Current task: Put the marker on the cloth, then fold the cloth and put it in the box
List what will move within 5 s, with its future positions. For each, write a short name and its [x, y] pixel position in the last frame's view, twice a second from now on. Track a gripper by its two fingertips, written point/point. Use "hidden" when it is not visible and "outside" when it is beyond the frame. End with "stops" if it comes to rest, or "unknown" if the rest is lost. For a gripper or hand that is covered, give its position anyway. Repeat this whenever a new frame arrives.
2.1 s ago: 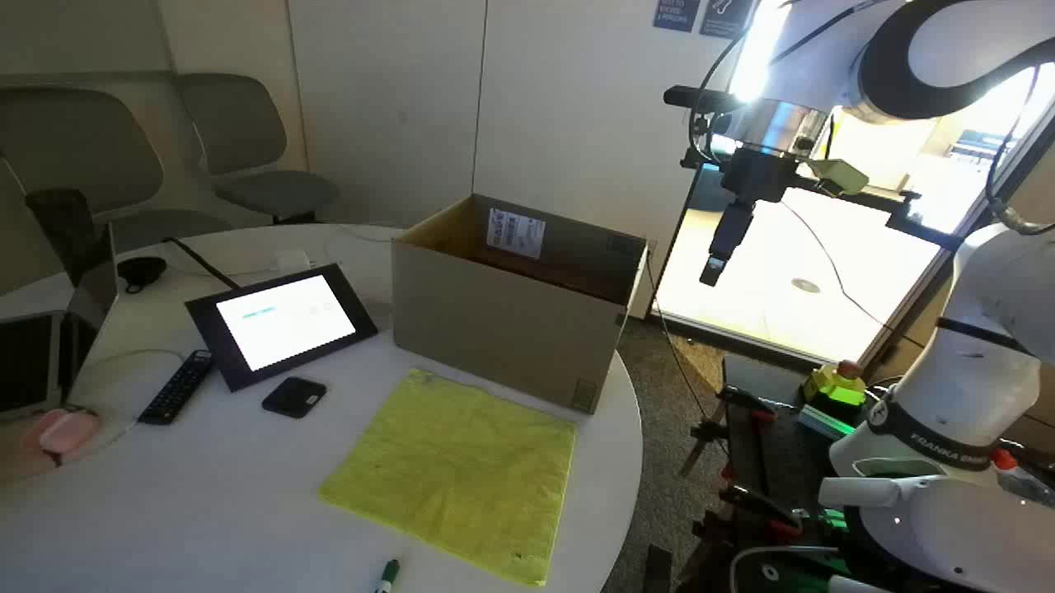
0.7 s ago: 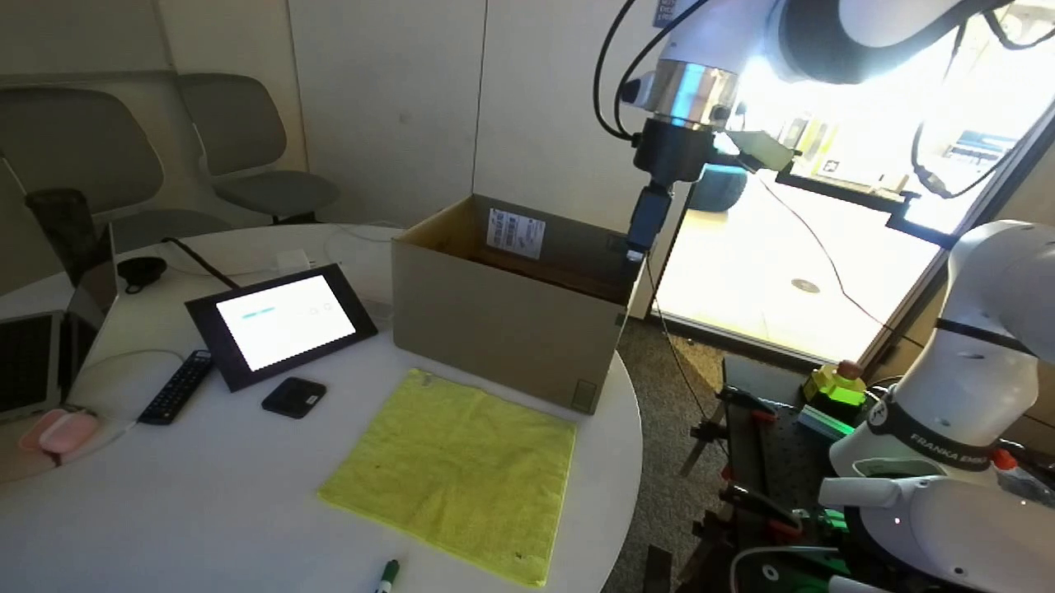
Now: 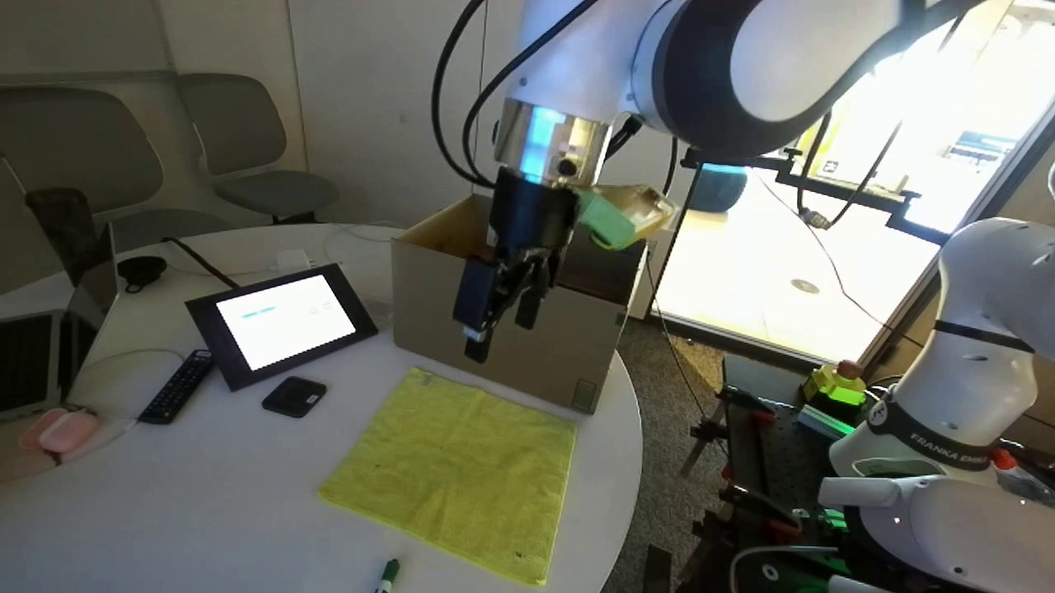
gripper: [520, 325]/[475, 356] [477, 432]/[409, 471] [435, 507]/[348, 542] [417, 557]/[328, 583] [419, 581]/outside [422, 591]/outside outside outside outside outside outside

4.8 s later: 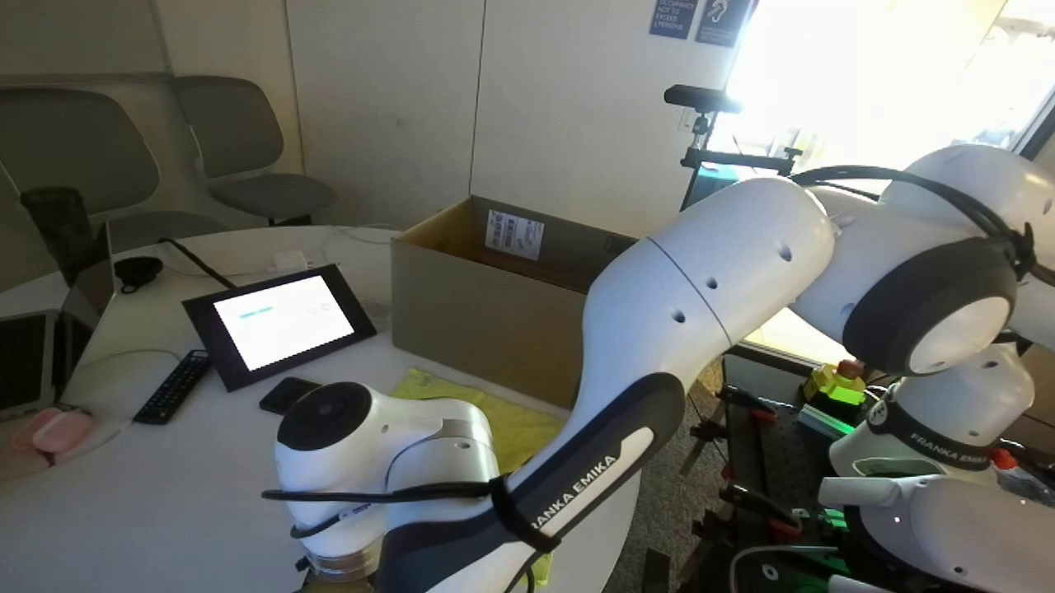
green marker: hidden hidden hidden hidden hidden [462, 452] [458, 465] [443, 481] [432, 493] stops
gripper: outside outside [367, 555]/[353, 554] [396, 506]/[383, 504] [436, 442]/[424, 439] [480, 432]/[470, 430] [497, 421]/[487, 418] [505, 410]/[495, 408] [522, 467]/[477, 461] [513, 519]/[446, 521] [528, 549]/[461, 562]

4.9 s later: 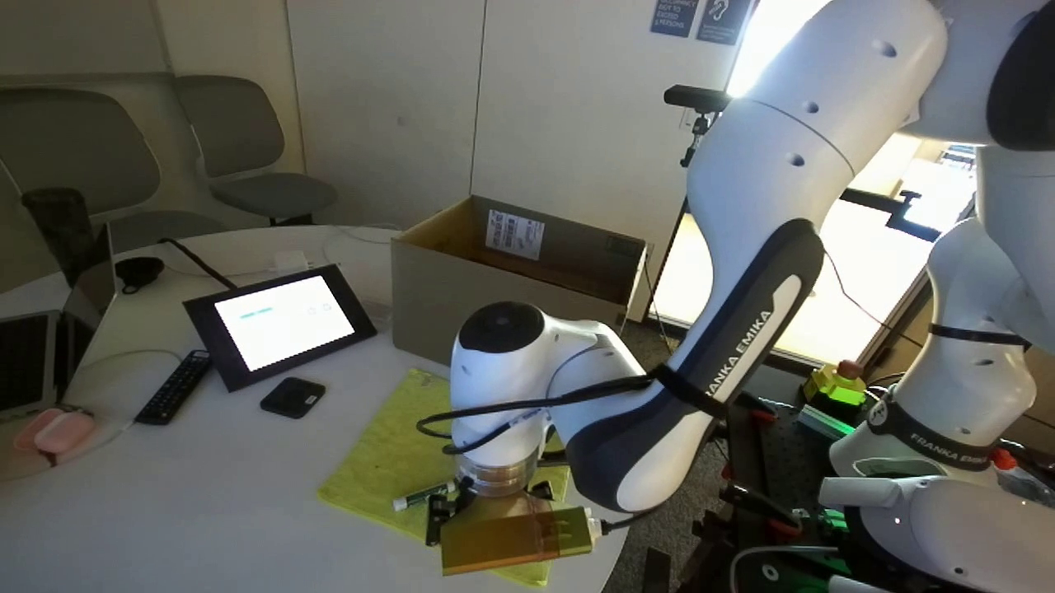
gripper: [522, 541]/[455, 552] [547, 566]/[481, 585] [541, 562]/outside [536, 559]/outside [533, 560]/outside [533, 562]/outside [520, 583]/outside [513, 591]/outside [501, 569]/[496, 579] [519, 547]/[514, 556] [543, 541]/[537, 551]

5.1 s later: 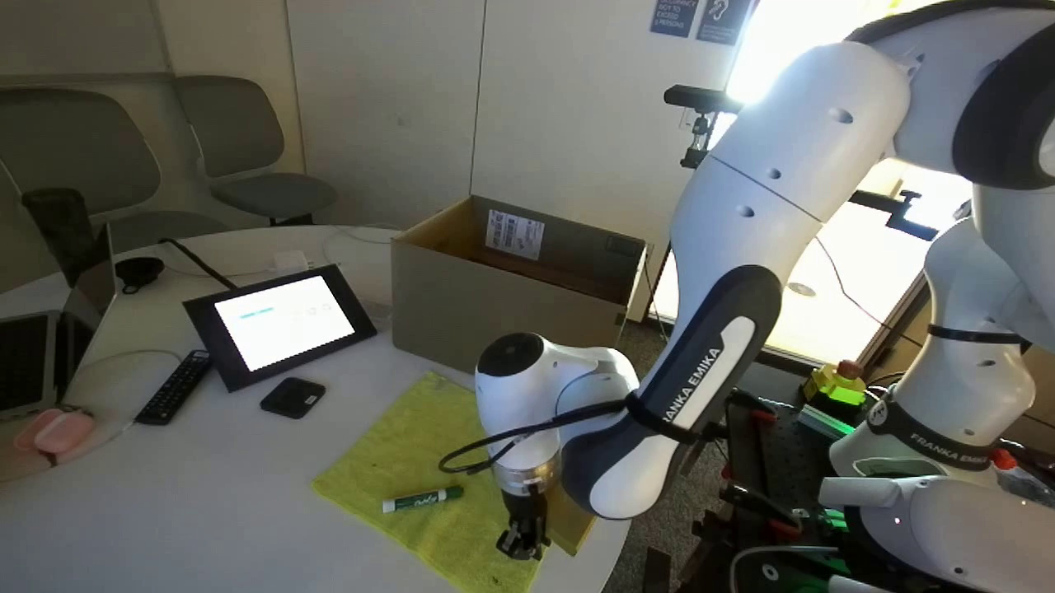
yellow cloth: [455, 484] [455, 484] [455, 484] [455, 484] [455, 485] [456, 487] [458, 480] [462, 464] [468, 451] [489, 450] [507, 451]
gripper: [542, 542]/[536, 552] [513, 565]/outside [518, 566]/outside [517, 558]/outside [515, 561]/outside [500, 584]/outside [494, 583]/[492, 586] [502, 506]/[500, 508] [527, 457]/[525, 459] [564, 458]/[562, 459] [590, 470]/[588, 471]

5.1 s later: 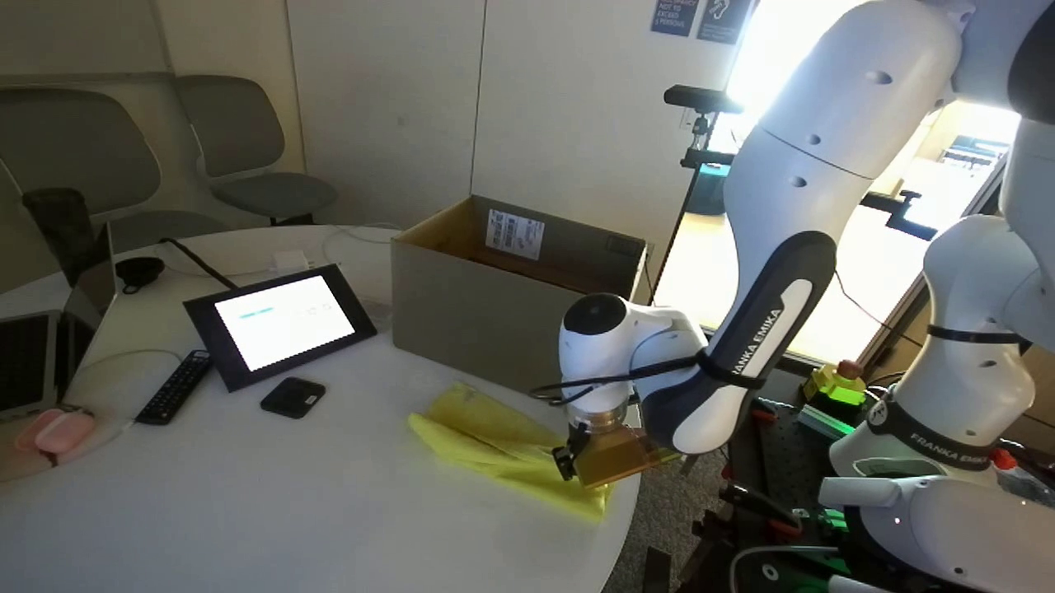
gripper: [595, 474]/[592, 475] [611, 469]/[578, 479] [629, 466]/[578, 480] [636, 500]/[582, 510] [636, 530]/[581, 532] [622, 516]/[569, 519] [603, 487]/[557, 505] [606, 484]/[568, 510] [600, 497]/[573, 518] [587, 512]/[583, 516] [586, 492]/[583, 495]

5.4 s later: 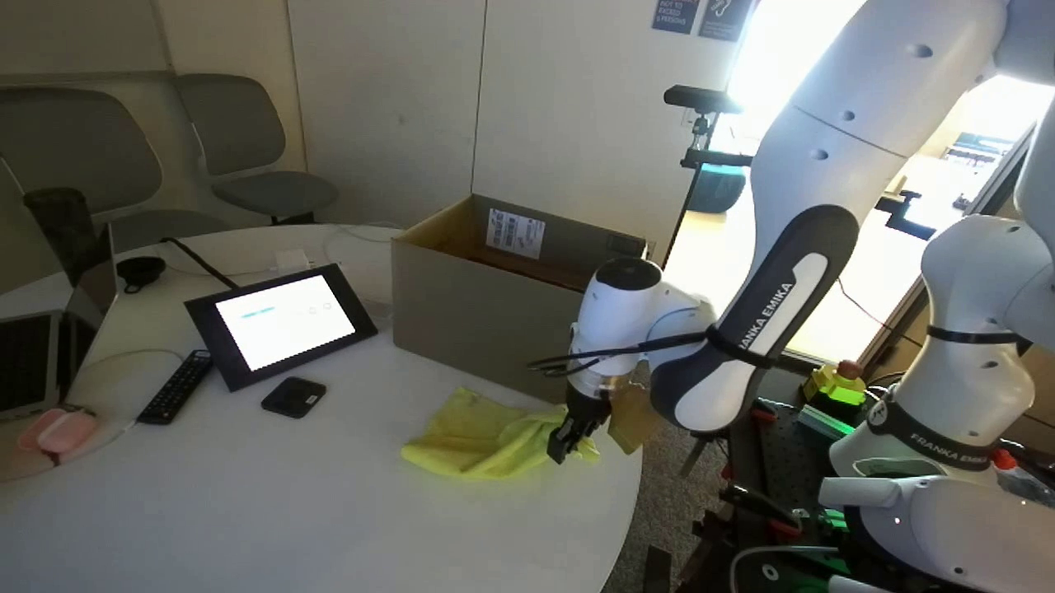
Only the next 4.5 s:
yellow cloth: [493, 438] [467, 429] [453, 435] [451, 439] stops
gripper: [574, 449]/[572, 452] [521, 393]/[518, 396] [468, 393]/[465, 396] [454, 425]/[451, 428] [458, 447]/[453, 453] [460, 428]/[436, 457] [445, 406]/[409, 445] [455, 433]/[425, 476] [478, 440]/[451, 480] [482, 441]/[454, 478]

